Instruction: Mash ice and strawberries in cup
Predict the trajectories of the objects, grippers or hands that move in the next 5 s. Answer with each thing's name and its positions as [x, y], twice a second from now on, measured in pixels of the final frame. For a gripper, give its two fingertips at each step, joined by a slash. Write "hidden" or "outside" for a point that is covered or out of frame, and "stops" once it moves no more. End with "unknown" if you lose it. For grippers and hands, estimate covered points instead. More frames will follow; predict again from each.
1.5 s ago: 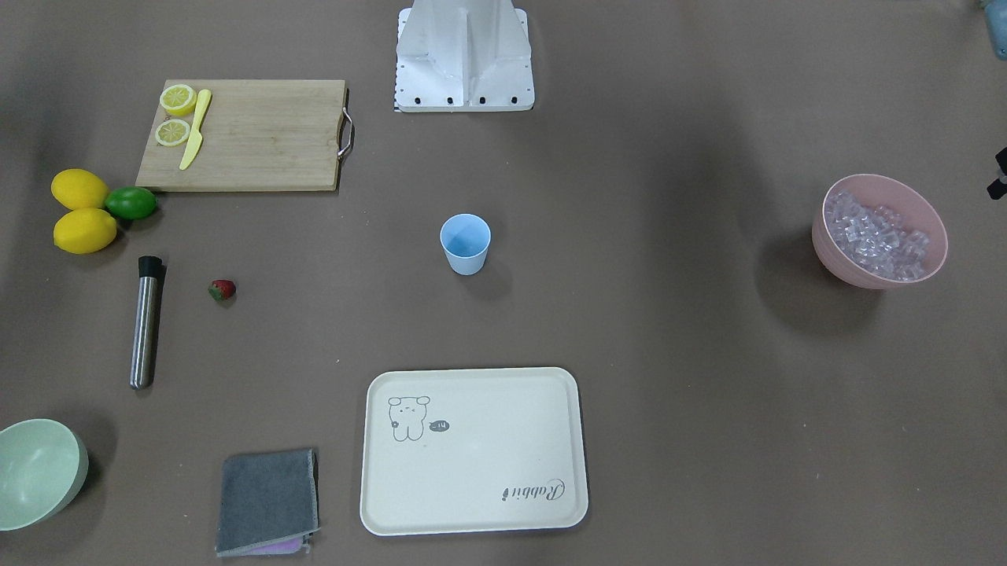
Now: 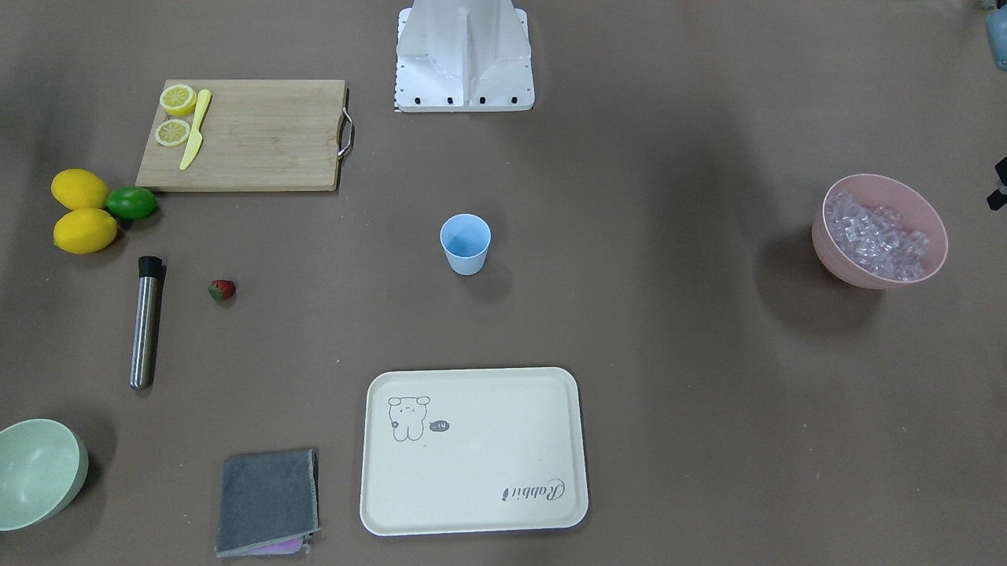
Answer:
robot's left gripper: outside/[994, 205] outside/[998, 205] outside/[993, 201] outside/[990, 204] outside/[973, 218] [985, 212]/[932, 222] [941, 221]/[890, 229] [925, 224]/[876, 233] [920, 228]/[872, 238] [910, 232]/[862, 241] [902, 234]/[855, 243]

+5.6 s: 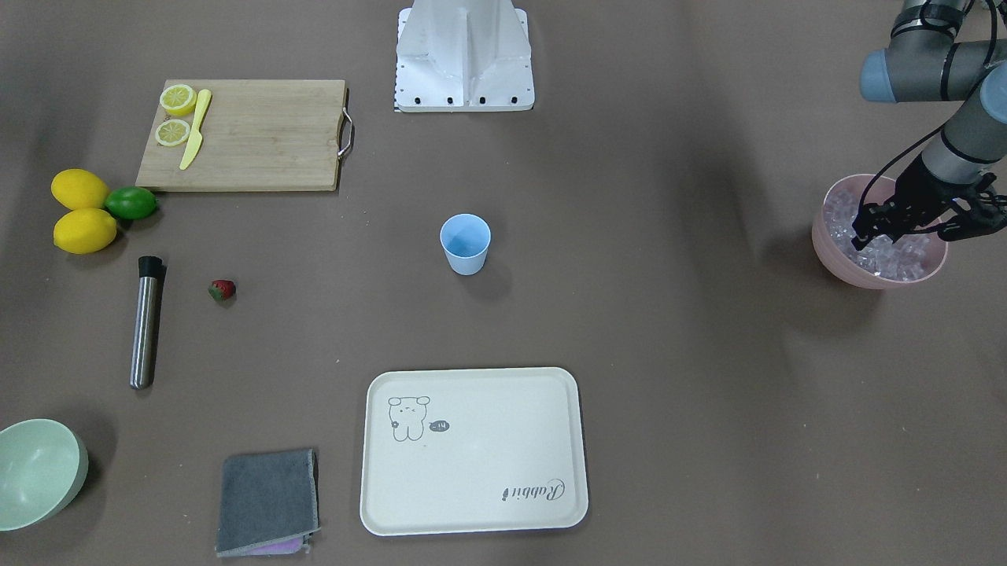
clear ice cube: [869, 245] [871, 242] [840, 243] [790, 246] [740, 250] [626, 230] [504, 207] [482, 207] hidden hidden hidden
robot's left gripper: [889, 239]/[857, 245] [886, 237]/[861, 242] [892, 231]/[867, 234] [885, 238]/[858, 240] [766, 248]/[738, 250] [610, 224]/[580, 226] [518, 209]/[487, 209] [488, 217]/[457, 216] [486, 227]/[450, 225] [543, 211]/[485, 206] [684, 213]/[624, 201]

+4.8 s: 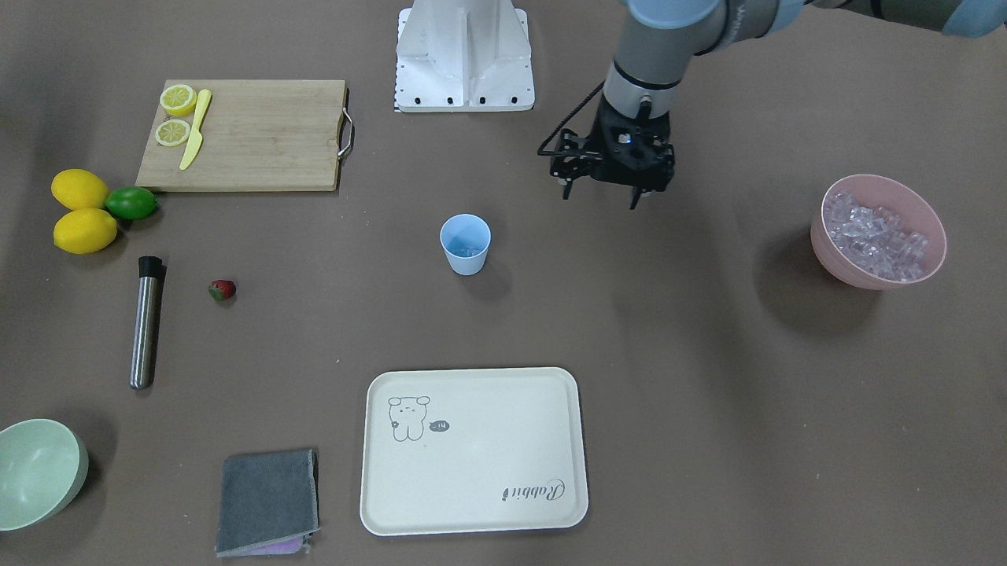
clear ice cube: [862, 215] [862, 215] [862, 215] [862, 215] [862, 215] [862, 215] [862, 215] [862, 214] [862, 208] [862, 202] [788, 197]
robot's left gripper: [625, 207]/[566, 198] [775, 219]/[716, 202] [883, 189]/[828, 172] [899, 194]/[852, 182] [892, 205]/[850, 194] [882, 208]/[849, 199] [876, 215]/[848, 208] [877, 216]/[851, 209] [868, 211]/[853, 207] [869, 199]/[854, 195] [761, 197]/[746, 193]

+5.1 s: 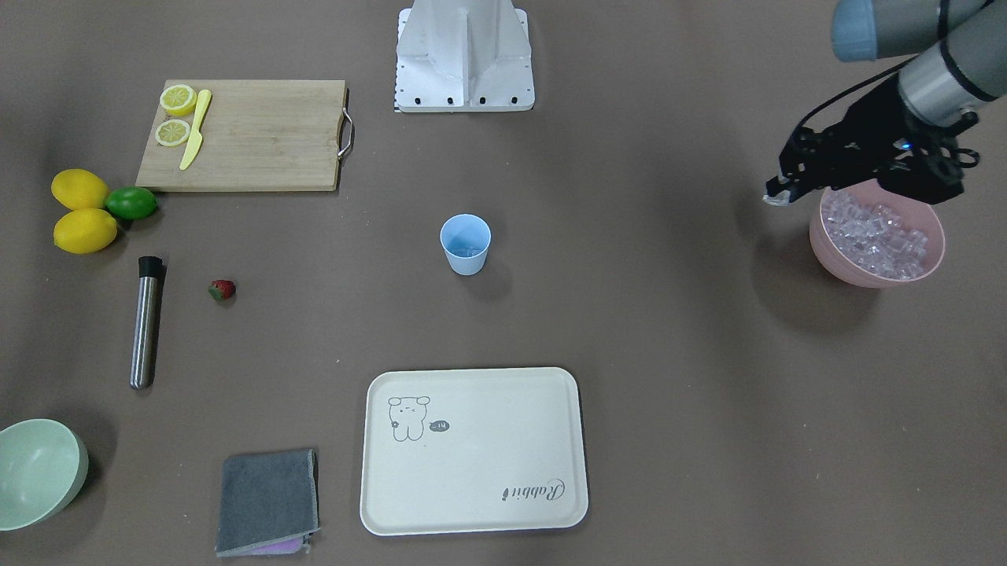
clear ice cube: [777, 197] [549, 212] [497, 221] [465, 228] hidden hidden hidden hidden hidden hidden hidden
red strawberry: [222, 289] [222, 289] [222, 289] [222, 289] [222, 289] [222, 289] [222, 289] [224, 289] [242, 289] [332, 277] [380, 260]
robot's left gripper: [735, 198]/[719, 194] [551, 213]/[534, 212] [487, 222]/[470, 222] [475, 229]/[457, 229] [504, 225]/[450, 222] [592, 202]/[533, 196] [696, 193]/[634, 186] [719, 192]/[656, 185] [791, 199]/[726, 191] [927, 203]/[858, 194] [963, 215]/[894, 209]
robot's right gripper: outside outside outside [45, 201]/outside [146, 220]/[86, 246] [213, 258]/[154, 280] [231, 282]/[179, 301] [240, 291]/[208, 302] [254, 292]/[235, 299] [345, 284]/[325, 290] [448, 251]/[428, 256]

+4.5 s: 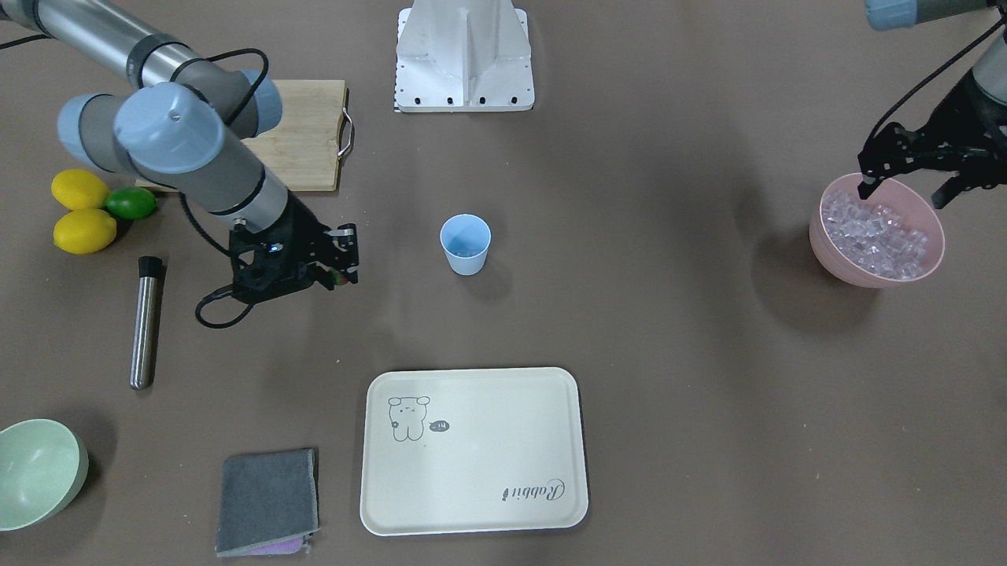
red strawberry: [337, 277] [382, 259] [427, 241] [461, 230] [463, 239] stops
robot's left gripper: [930, 203]/[861, 195] [964, 216]/[894, 209] [962, 218]/[893, 211] [963, 218]/[894, 212] [963, 217]/[894, 210] [966, 212]/[896, 206] [977, 203]/[908, 198] [979, 200]/[910, 195] stops
robot's right gripper: [351, 282]/[331, 288] [451, 250]/[431, 255] [471, 238]/[451, 242] [477, 234]/[456, 238] [475, 233]/[431, 238] [361, 257]/[316, 258] [198, 294]/[150, 296] [142, 330]/[95, 331] [148, 349]/[107, 350] [161, 350]/[125, 351] [161, 349]/[130, 350]

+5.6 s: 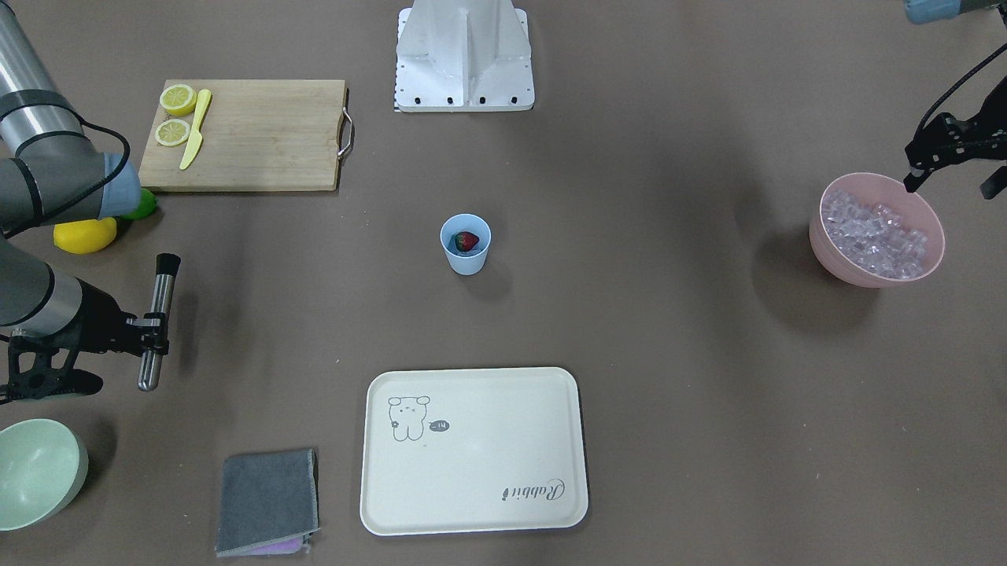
steel muddler with black tip: [157, 322] [238, 282] [318, 242] [385, 212] [415, 210] [444, 208] [456, 214] stops
robot's left gripper: [982, 194]/[911, 188] [981, 194]/[910, 188] [980, 194]/[910, 189] [979, 197]/[909, 191] [963, 193]/[897, 186] stops
robot's right gripper: [166, 349]/[147, 352] [214, 312]/[194, 319] [316, 250]/[294, 261] [447, 201]/[426, 214] [472, 198]/[454, 213] [469, 201]/[451, 214] [463, 207]/[445, 219] [458, 221]/[441, 232] [465, 203]/[448, 215] [464, 200]/[447, 212] [463, 214]/[446, 225]

